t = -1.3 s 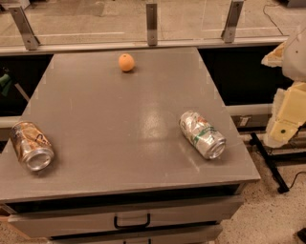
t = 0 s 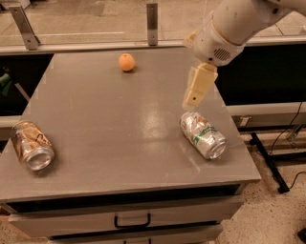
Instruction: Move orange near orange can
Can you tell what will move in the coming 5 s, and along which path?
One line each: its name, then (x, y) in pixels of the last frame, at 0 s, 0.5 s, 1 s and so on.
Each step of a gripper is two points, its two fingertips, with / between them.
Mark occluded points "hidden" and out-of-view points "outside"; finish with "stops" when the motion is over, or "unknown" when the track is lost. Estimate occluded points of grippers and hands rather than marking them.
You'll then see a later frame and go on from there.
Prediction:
orange fruit: (126, 62) (126, 62) (126, 62) (126, 62) (126, 62) (126, 62) (126, 62) (126, 63) (119, 59) (107, 52) (101, 52)
robot gripper with yellow fingers: (188, 107)/(185, 43) (162, 97)/(162, 32) (157, 96)/(162, 34) (139, 89)/(153, 41) (126, 82)/(147, 45) (120, 77)/(143, 49) (117, 70)/(133, 53) (116, 64)/(124, 56) (111, 61)/(117, 51) (99, 54)/(104, 41) (95, 56)/(98, 41)

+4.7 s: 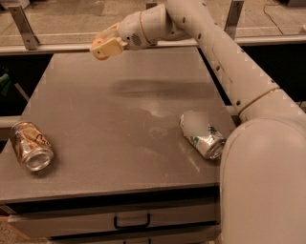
orange fruit: (101, 49) (100, 55) (95, 64) (88, 85) (83, 105) (75, 110) (67, 115) (62, 120) (62, 124) (61, 126) (60, 127)
robot gripper with yellow fingers: (93, 51)/(98, 37) (93, 59)/(96, 43) (87, 68)/(90, 52) (79, 89)/(83, 74) (74, 108)/(78, 94) (66, 113)/(69, 99) (57, 119)/(60, 104) (52, 123)/(54, 109) (52, 127)/(54, 113) (55, 134)/(58, 110) (71, 112)/(76, 83)

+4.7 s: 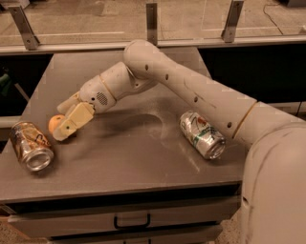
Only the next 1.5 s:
robot gripper with yellow fingers: (56, 137)/(59, 109) (78, 100)/(85, 70) (100, 64)/(110, 32) (115, 40)/(127, 7)

